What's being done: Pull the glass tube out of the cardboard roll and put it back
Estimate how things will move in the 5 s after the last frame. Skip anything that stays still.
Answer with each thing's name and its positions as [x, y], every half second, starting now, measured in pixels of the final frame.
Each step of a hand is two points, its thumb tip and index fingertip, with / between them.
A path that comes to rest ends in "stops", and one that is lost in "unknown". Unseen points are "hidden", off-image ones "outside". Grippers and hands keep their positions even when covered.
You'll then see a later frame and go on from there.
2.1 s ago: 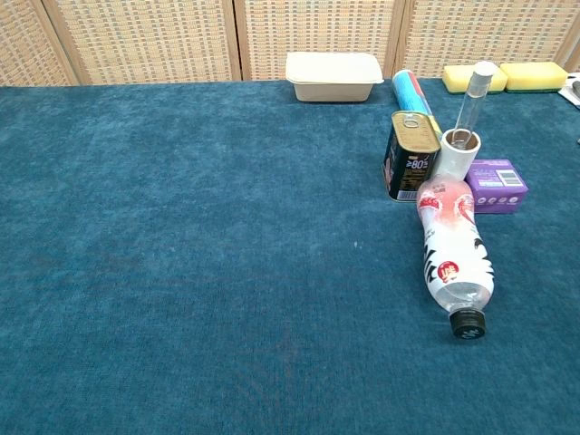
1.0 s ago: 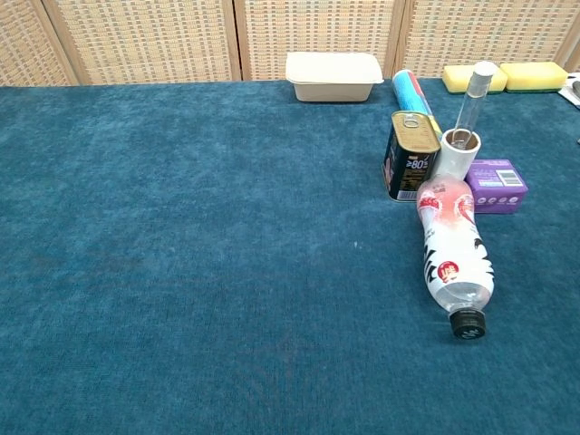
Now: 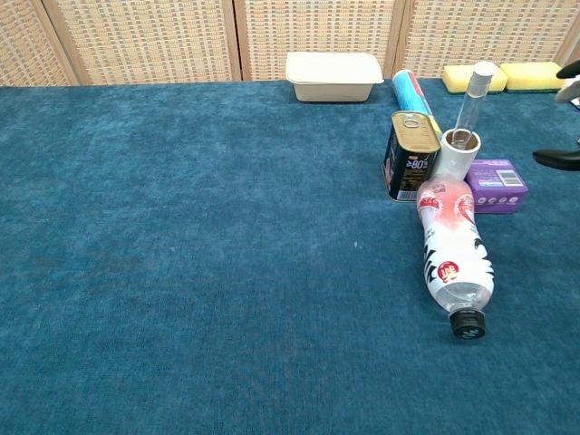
five-fingered robot hand: [535, 156]/[558, 74] [490, 146]/[513, 67] [459, 145]/[480, 65] [440, 148]/[456, 80] [440, 142]/[455, 76] [458, 142]/[471, 77] [467, 152]/[479, 88] [462, 156]/[469, 109] [446, 159]/[453, 114] [439, 155]/[449, 114] [436, 154]/[447, 118]

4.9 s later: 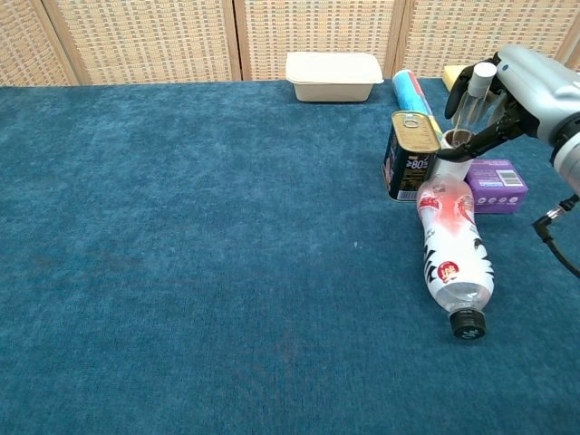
glass tube with white stopper: [466, 123] [464, 126] [462, 125] [462, 126] [460, 125] [457, 122] [453, 120] [451, 114] [455, 105] [455, 99] [454, 94]
five-fingered robot hand: [438, 154]/[448, 117] [432, 153]/[445, 121] [428, 149]/[441, 119] [425, 142]/[439, 115] [420, 136]/[436, 112] [415, 132]/[432, 110] [408, 128]/[429, 107] [406, 118]/[427, 98] [409, 104]/[432, 83] [409, 96]/[434, 75] [407, 87]/[435, 67]

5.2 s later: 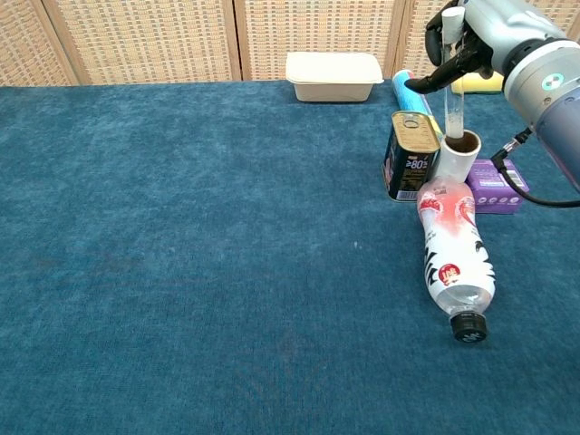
glass tube with white stopper: [454, 92] [457, 84] [456, 70] [458, 56] [455, 31] [452, 18] [497, 7] [523, 5] hidden [564, 9] hidden
five-fingered robot hand: [406, 83]/[436, 63] [408, 71]/[441, 51] [401, 53]/[437, 33] [396, 32]/[434, 10] [389, 1]/[430, 0] outside outside outside outside outside outside

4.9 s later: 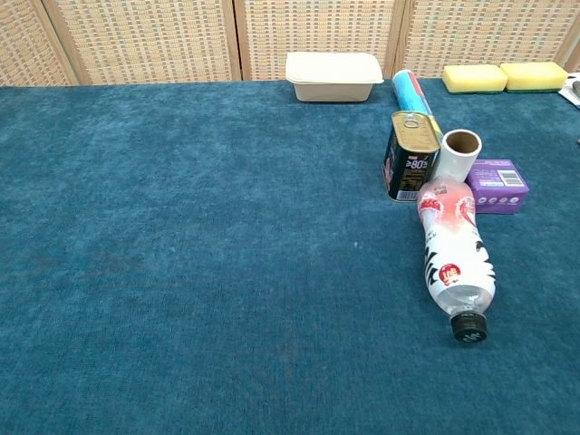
glass tube with white stopper: hidden hidden hidden [578, 41] [578, 61] [578, 77] hidden [573, 17] [548, 9] [521, 12] [513, 20]

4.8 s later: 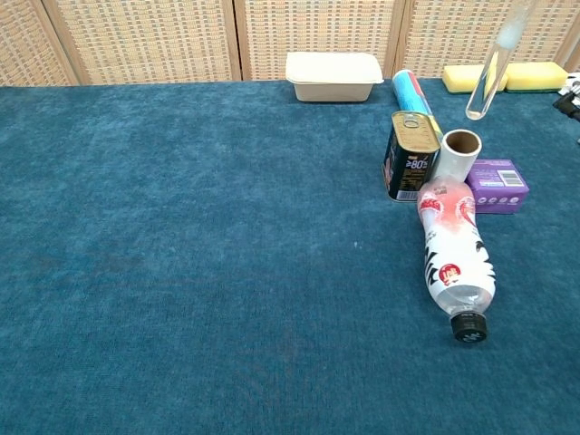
glass tube with white stopper: [517, 18] [505, 25] [495, 29] [496, 34] [500, 42] [499, 50] [498, 55] [494, 60] [484, 66] [482, 75] [483, 84]
five-fingered robot hand: outside outside [462, 0]/[504, 0] [466, 0]/[508, 0] [471, 0]/[512, 0] [470, 0]/[511, 0] [465, 0]/[506, 0] [451, 0]/[493, 0] [434, 5]/[477, 4] [431, 20]/[476, 19] [432, 35]/[477, 31]

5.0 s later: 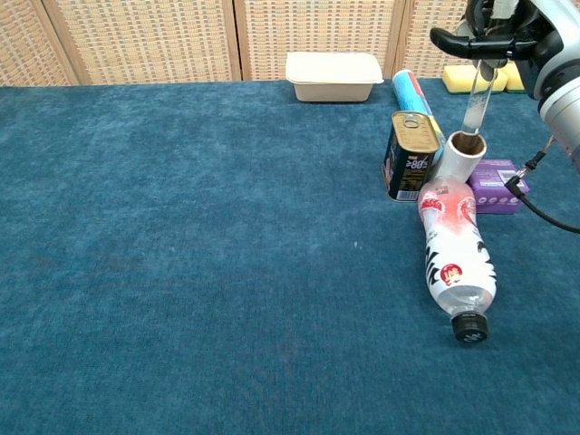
glass tube with white stopper: [483, 83] [483, 88] [481, 95] [480, 100] [479, 105] [474, 107] [463, 111] stops
five-fingered robot hand: [432, 34]/[477, 31] [431, 43]/[475, 39] [430, 56]/[473, 50] [429, 67]/[472, 60] [429, 76]/[471, 68] [429, 79]/[466, 70] [426, 76]/[454, 66] [430, 64]/[453, 50] [444, 33]/[462, 12] [470, 5]/[486, 1] outside

